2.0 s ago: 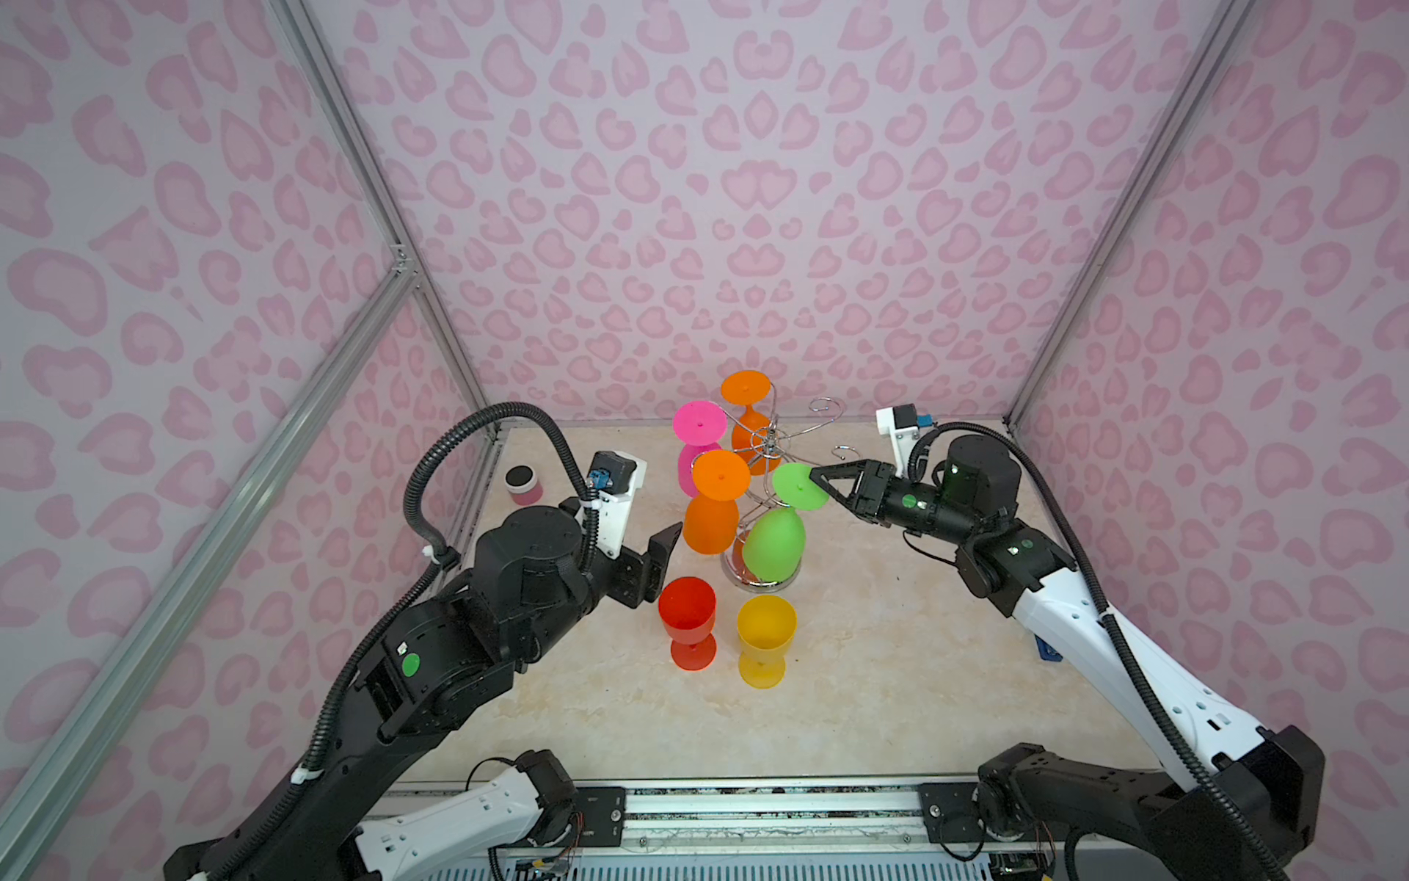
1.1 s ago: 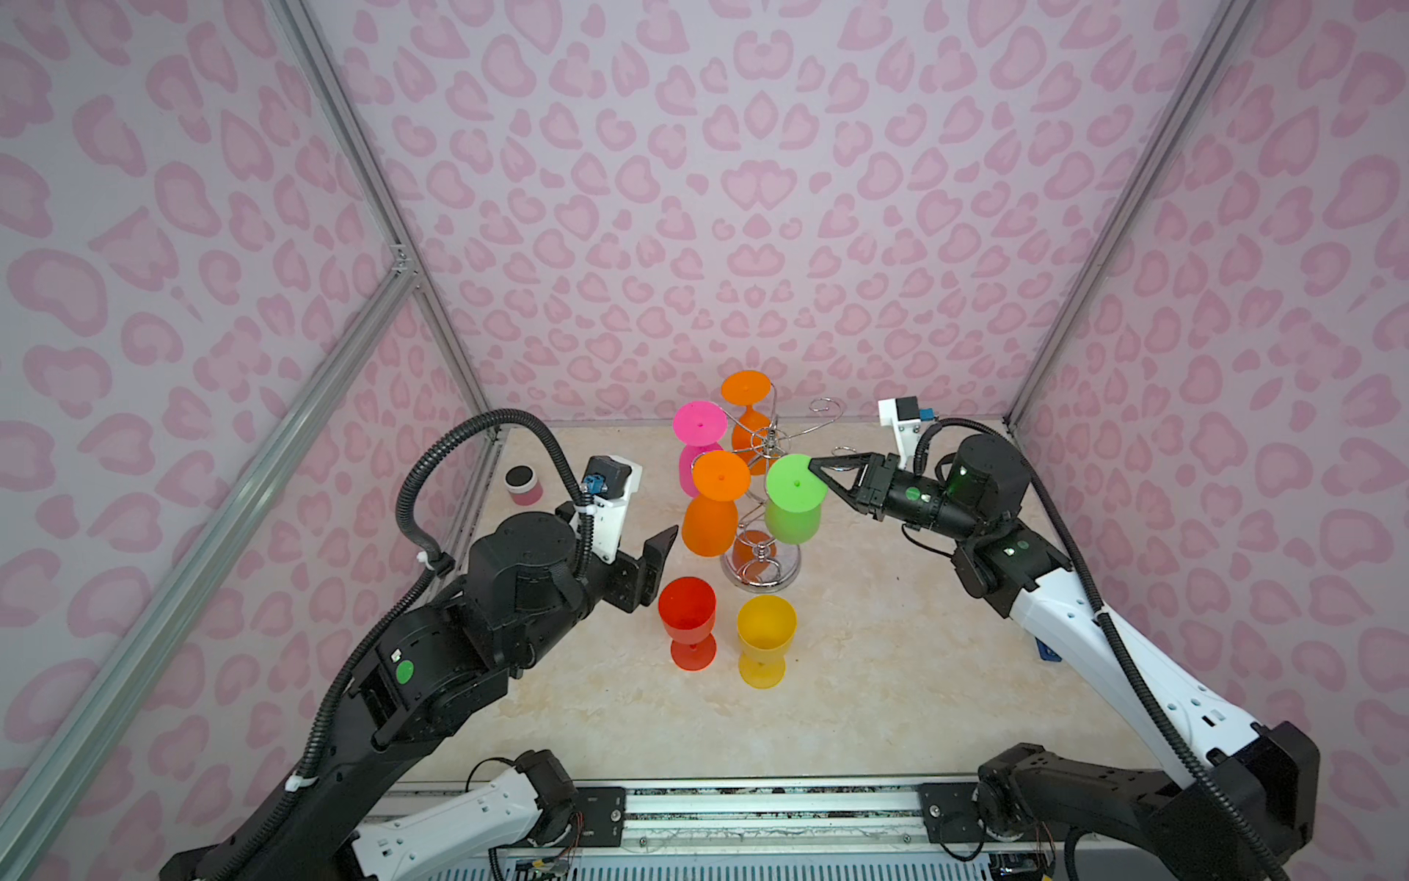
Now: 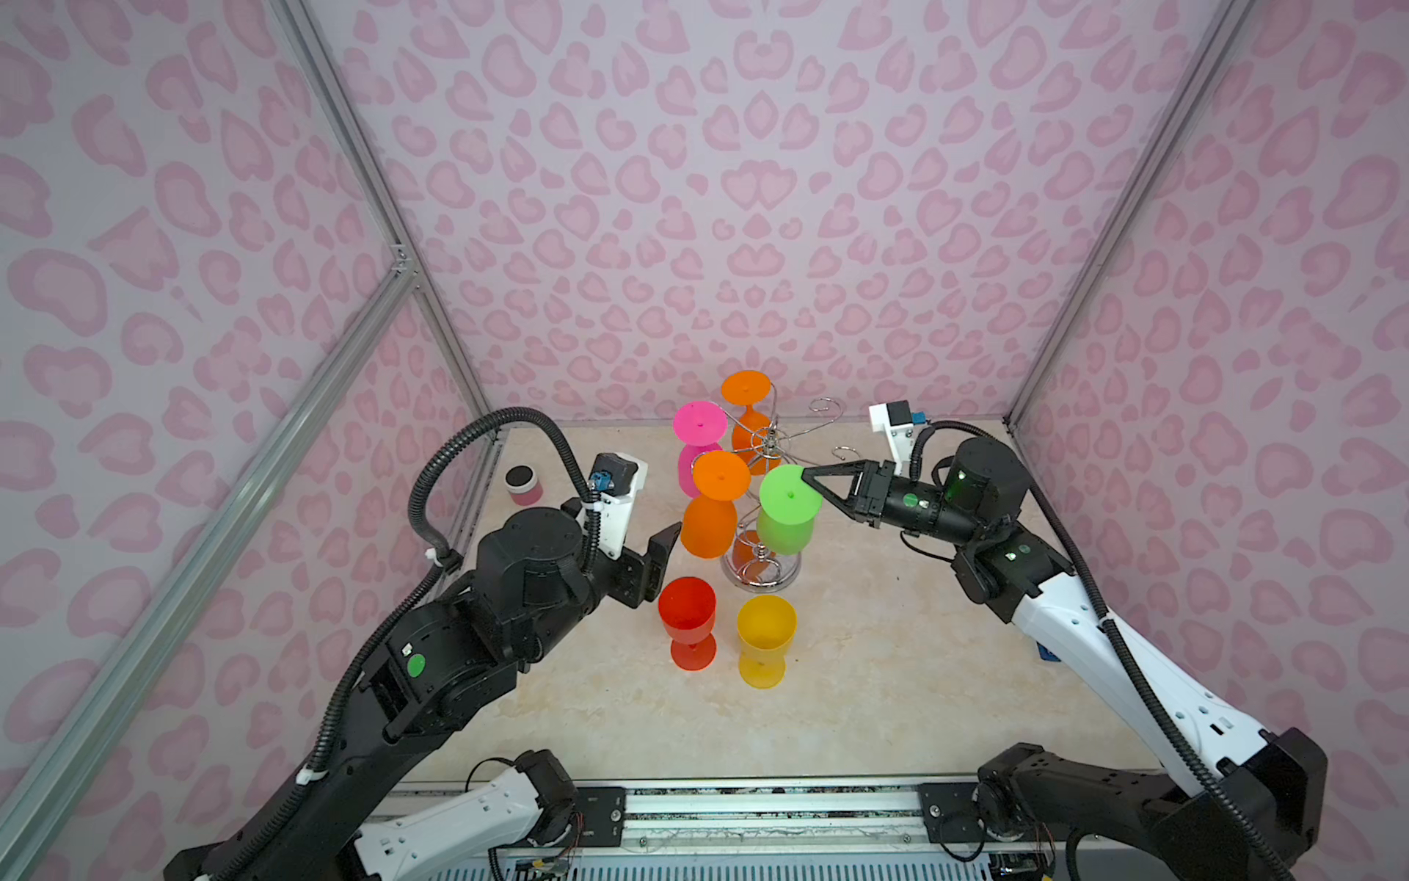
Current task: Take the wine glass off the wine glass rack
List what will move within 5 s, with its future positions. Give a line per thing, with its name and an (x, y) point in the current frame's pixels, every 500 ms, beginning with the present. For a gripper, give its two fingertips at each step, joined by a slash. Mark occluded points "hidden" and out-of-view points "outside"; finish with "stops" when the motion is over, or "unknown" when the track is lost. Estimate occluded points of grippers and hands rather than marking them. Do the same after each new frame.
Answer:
green plastic wine glass: (788, 513) (773, 504) (779, 493) (817, 494) (861, 497) (864, 455) (854, 390) (831, 390) (808, 393) (792, 396) (756, 393)
robot's left gripper: (626, 499)/(678, 524) (623, 496)/(675, 522) (626, 502)/(678, 528) (636, 502)/(686, 528) (647, 491)/(696, 517) (682, 446)/(720, 472) (735, 436)/(755, 463) (751, 417)/(766, 447) (763, 414)/(772, 438) (762, 428)/(763, 434) (746, 430)/(746, 432)
robot's right gripper: (804, 474)/(804, 474) (788, 464)/(788, 464) (797, 447)/(797, 447) (837, 447)/(837, 447) (890, 463)/(890, 464) (929, 409)/(928, 409) (941, 365)/(940, 365) (930, 360)/(929, 360) (901, 360)/(900, 360) (892, 350)/(891, 350) (909, 342)/(885, 349)

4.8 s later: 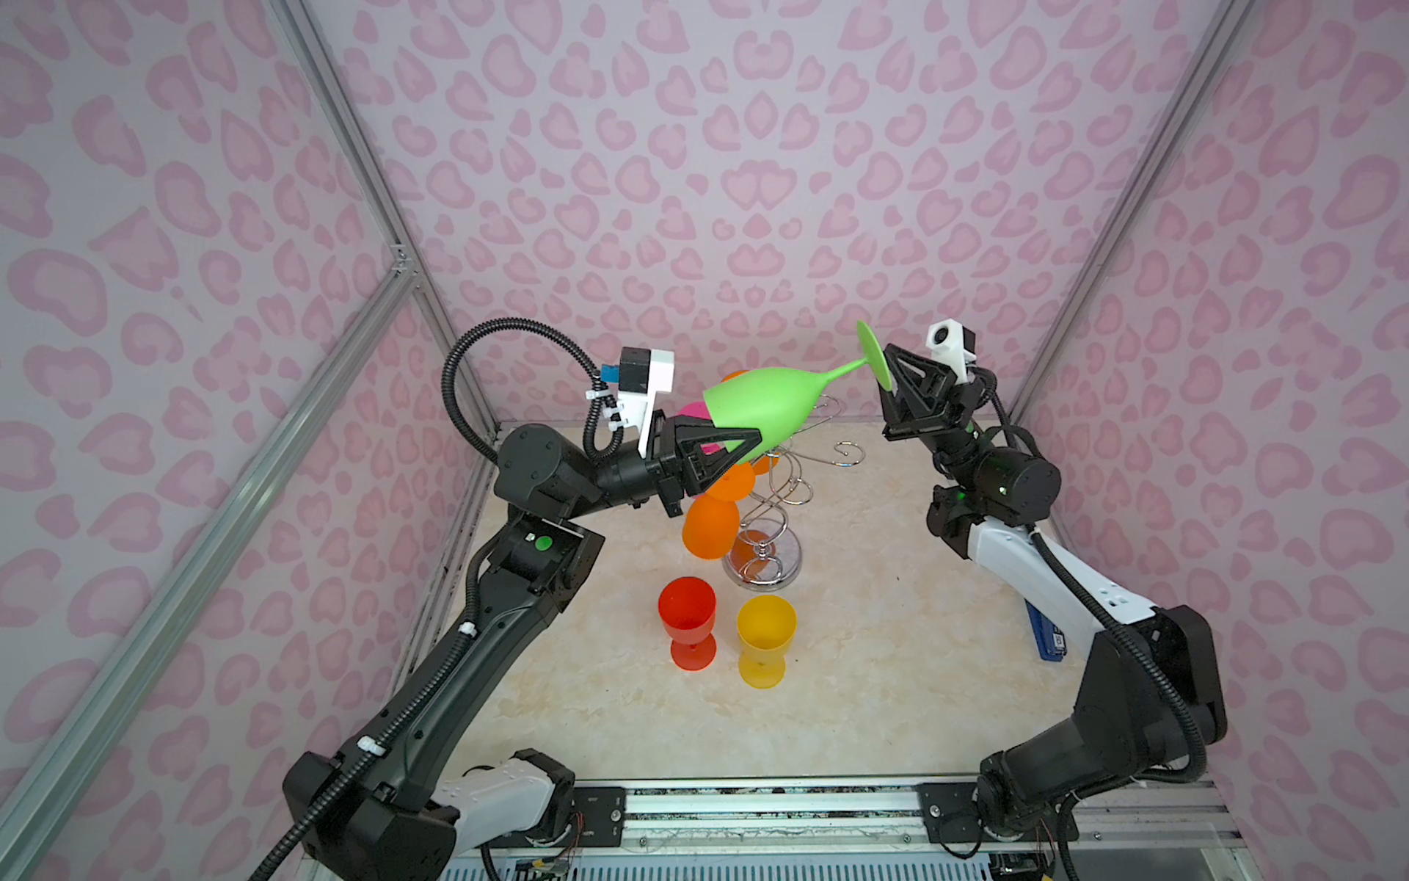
green plastic wine glass: (784, 399) (713, 385) (559, 414) (570, 507) (612, 562) (618, 570) (623, 577) stops
robot's left gripper: (757, 432)/(758, 434) (700, 433)/(701, 434) (581, 451)/(583, 451) (595, 529)/(597, 529) (637, 562)/(639, 562) (642, 574)/(643, 574) (636, 587)/(638, 587) (631, 588)/(644, 589) (615, 572)/(652, 575) (589, 516)/(629, 514) (659, 488)/(682, 471)
robot's right gripper: (889, 348)/(878, 352) (926, 345)/(901, 352) (922, 358)/(925, 363) (919, 417)/(931, 424) (919, 426)/(931, 433) (913, 436)/(925, 444) stops

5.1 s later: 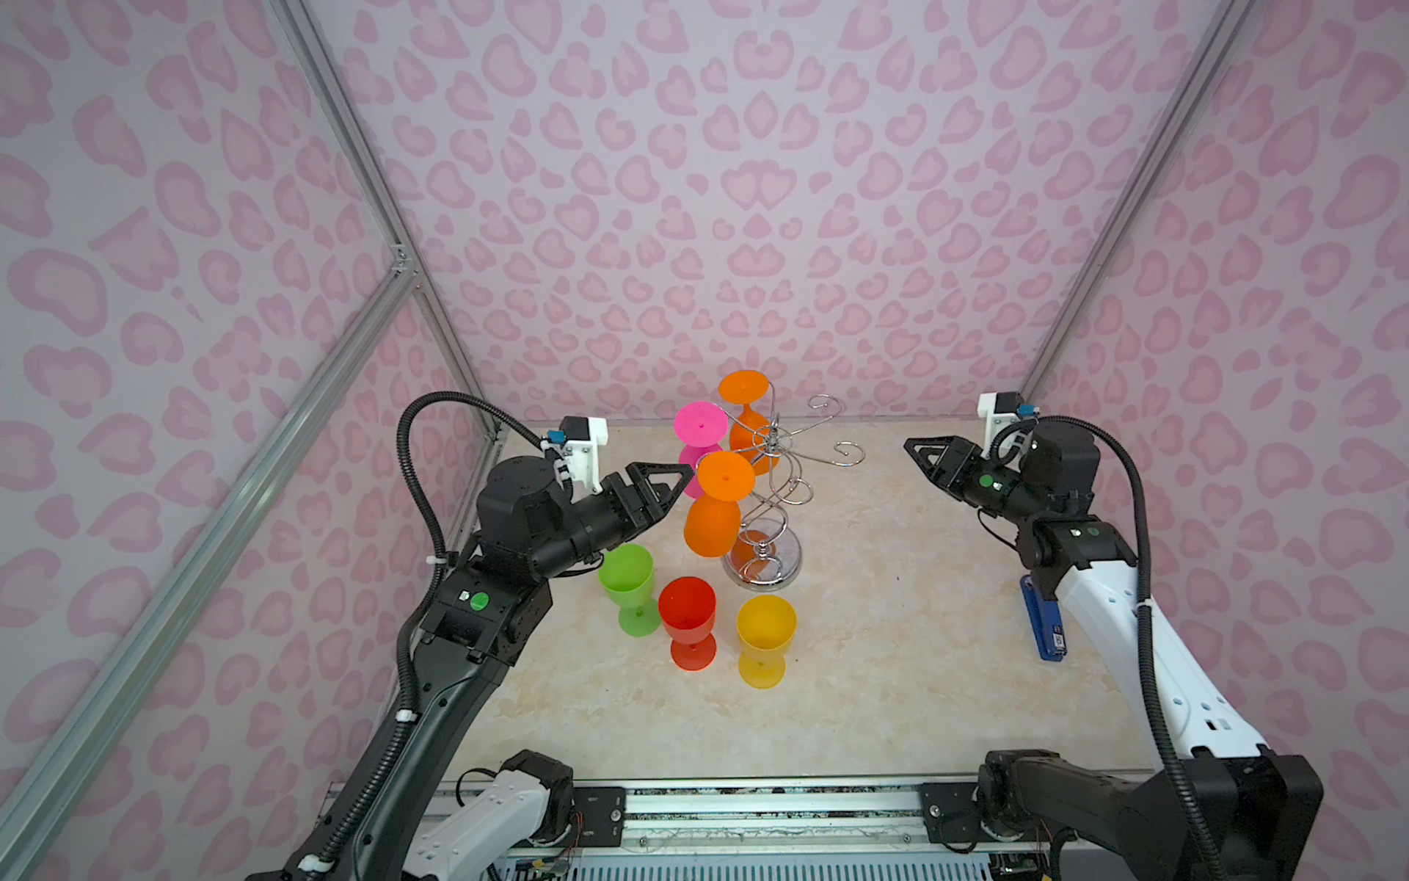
orange plastic wine glass: (715, 509) (715, 509) (715, 509) (715, 509) (714, 510) (713, 513) (713, 518) (718, 482) (712, 481) (699, 482) (695, 481)
robot's left gripper: (669, 487)/(690, 470) (710, 502)/(732, 486) (719, 503)/(739, 490) (722, 494)/(737, 484) (725, 494)/(734, 487) (725, 494)/(734, 488) (726, 494)/(731, 490) (726, 493)/(728, 492) (723, 492)/(725, 491) (704, 491)/(705, 490) (700, 484)/(701, 483)

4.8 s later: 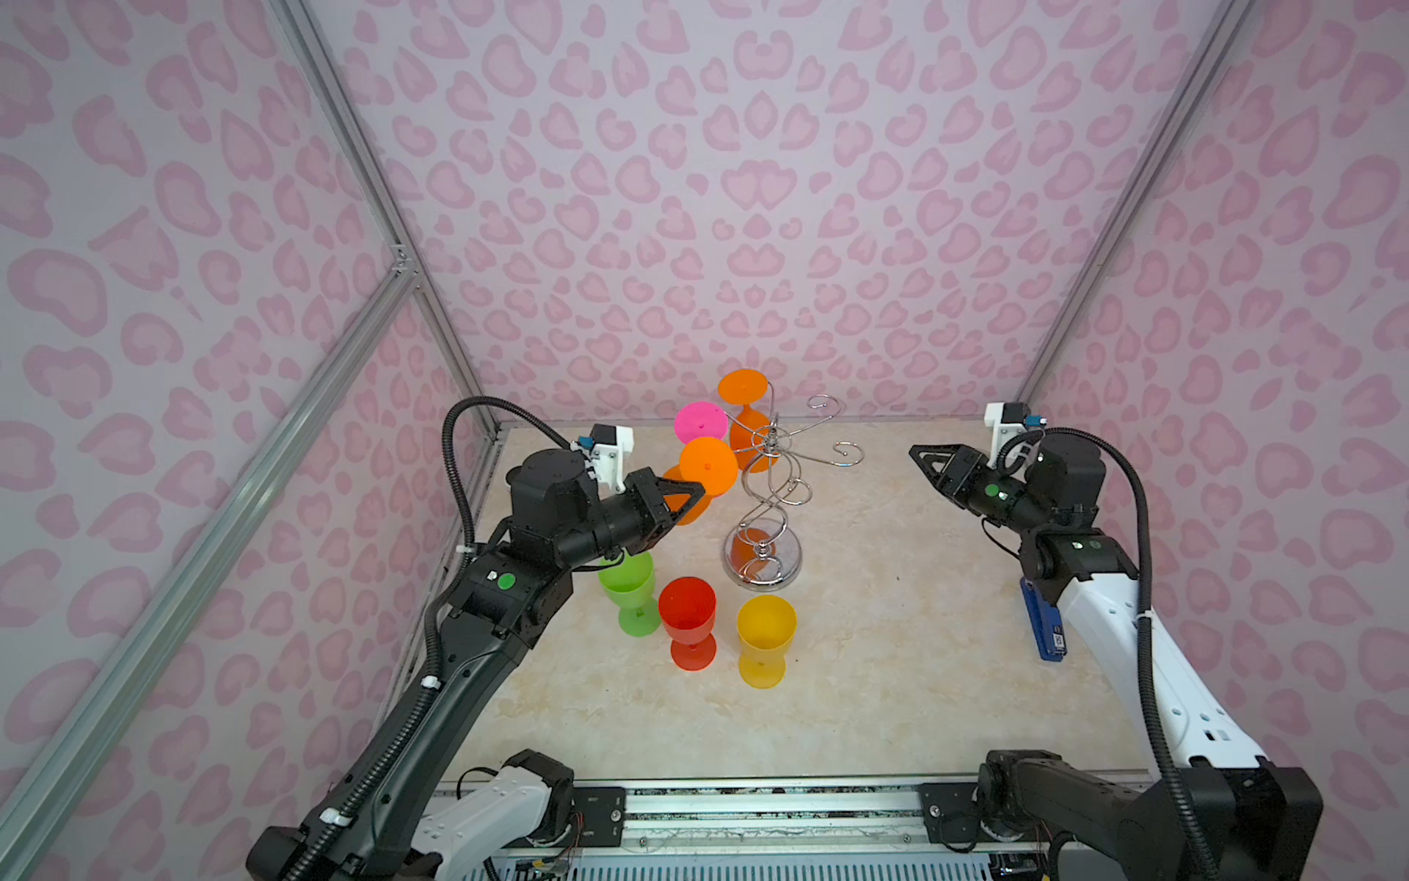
orange plastic wine glass: (694, 485) (697, 475) (707, 474) (720, 475) (727, 483) (732, 492) (729, 508) (735, 524) (744, 507) (768, 434) (805, 387)
robot's left gripper: (700, 488)/(701, 487) (704, 475)/(705, 474) (712, 472)/(713, 471) (727, 481)/(728, 479) (734, 485)/(735, 484) (736, 496)/(737, 495) (735, 512)/(736, 511) (734, 532)/(735, 531) (730, 526)/(730, 525) (749, 463)/(750, 463) (784, 408)/(784, 407)
robot's right gripper: (912, 449)/(923, 458) (915, 448)/(926, 457) (918, 448)/(928, 456) (917, 449)/(927, 458) (918, 449)/(927, 458) (918, 449)/(927, 458) (918, 449)/(927, 458) (916, 448)/(925, 457) (916, 445)/(925, 454) (903, 418)/(907, 425) (898, 378)/(885, 382)

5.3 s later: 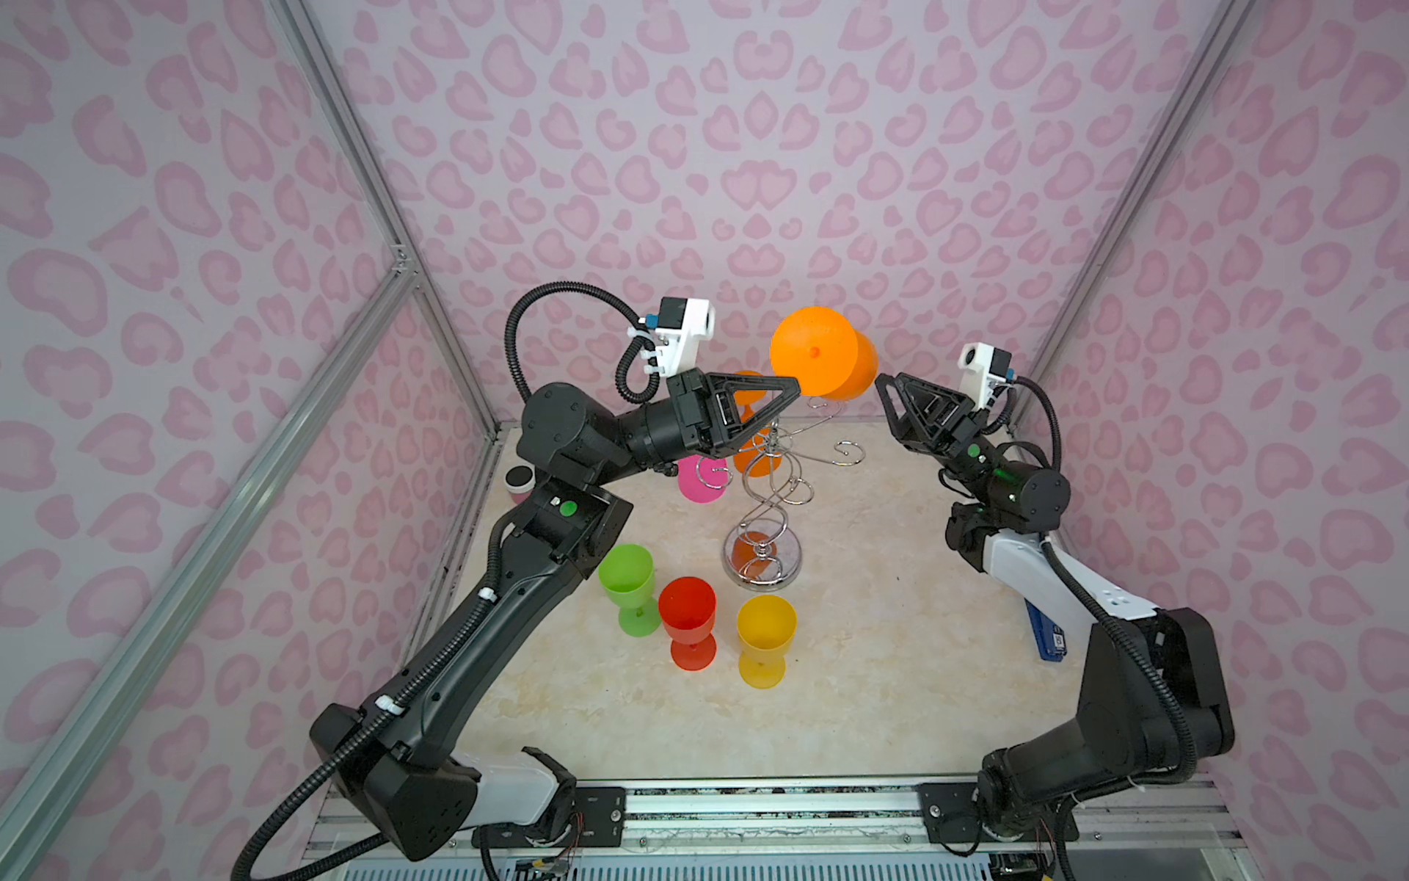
orange plastic wine glass: (828, 359) (836, 356) (844, 353) (852, 350) (858, 354) (886, 360) (1004, 375) (964, 538) (892, 591) (851, 589) (837, 592)
robot's left gripper: (798, 387)/(797, 386) (808, 376)/(807, 375) (812, 369)/(811, 368) (800, 354)/(799, 353) (801, 353)/(795, 348) (808, 364)/(797, 354) (803, 382)/(796, 375) (737, 381)/(743, 377) (706, 394)/(721, 389) (689, 399)/(707, 394) (686, 401)/(706, 394)
robot's right gripper: (898, 377)/(880, 378) (894, 372)/(875, 372) (895, 371)/(882, 371) (905, 369)/(902, 368) (912, 372)/(910, 371) (939, 364)/(938, 364) (1030, 354)/(1031, 355) (954, 546)/(955, 546) (880, 584)/(881, 584) (833, 582)/(834, 582) (815, 590)/(821, 588)

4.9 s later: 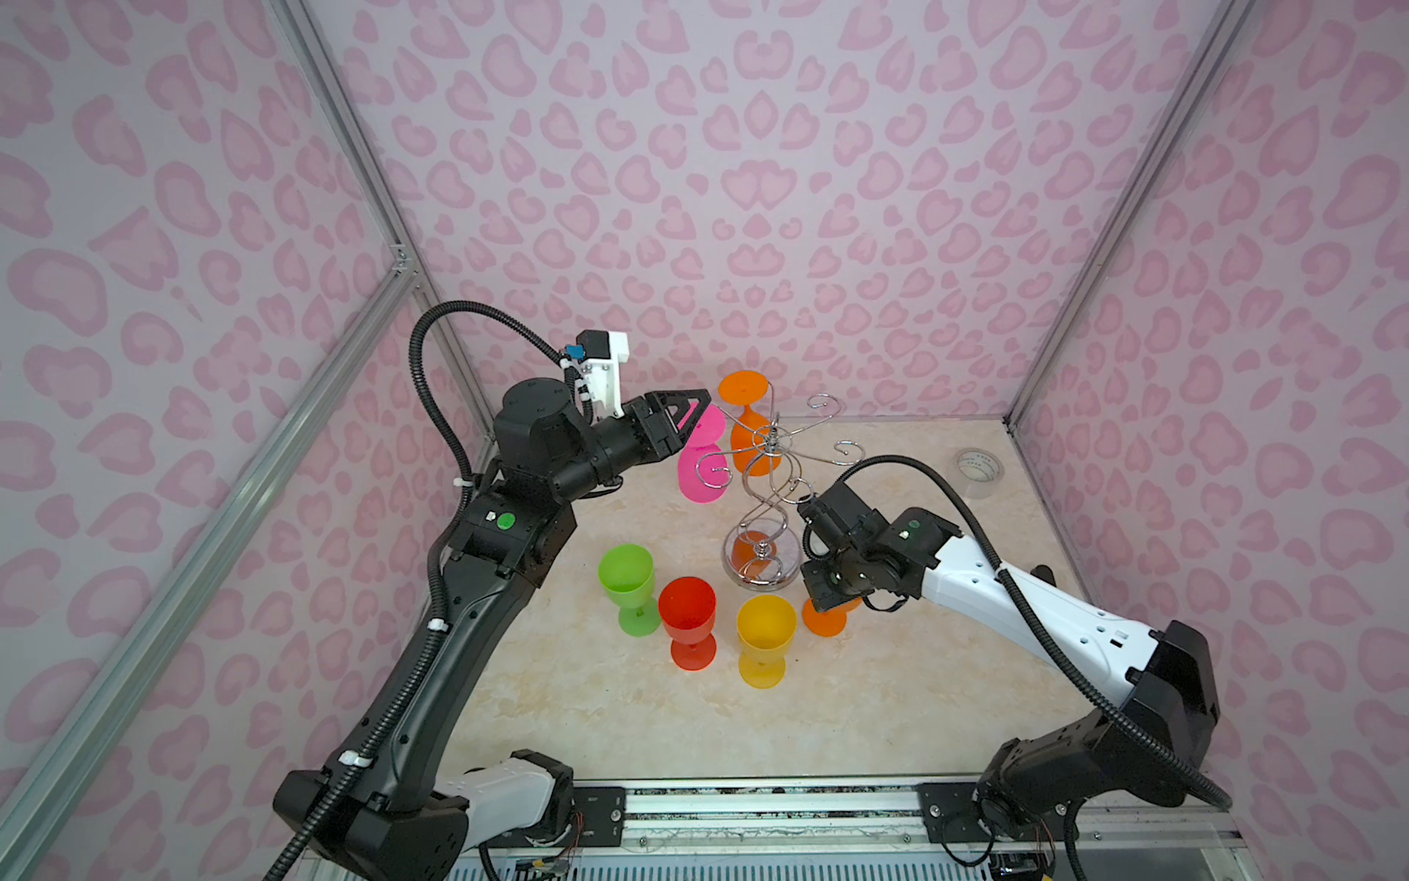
pink plastic wine glass: (702, 454) (702, 454) (702, 454) (702, 454) (702, 454) (702, 454) (686, 443) (693, 426) (704, 425) (693, 437) (646, 438)
robot's left gripper: (687, 401)/(707, 395) (679, 400)/(701, 392) (655, 412)/(673, 397) (663, 438)/(683, 421) (675, 433)/(686, 423) (679, 424)/(683, 420) (678, 417)/(679, 416) (679, 395)/(679, 394) (696, 392)/(697, 391) (700, 419)/(701, 418) (628, 429)/(629, 428)
robot's right gripper: (818, 586)/(818, 585) (813, 583)/(831, 576) (869, 559)/(890, 556) (899, 543)/(920, 544) (896, 541)/(916, 542) stops

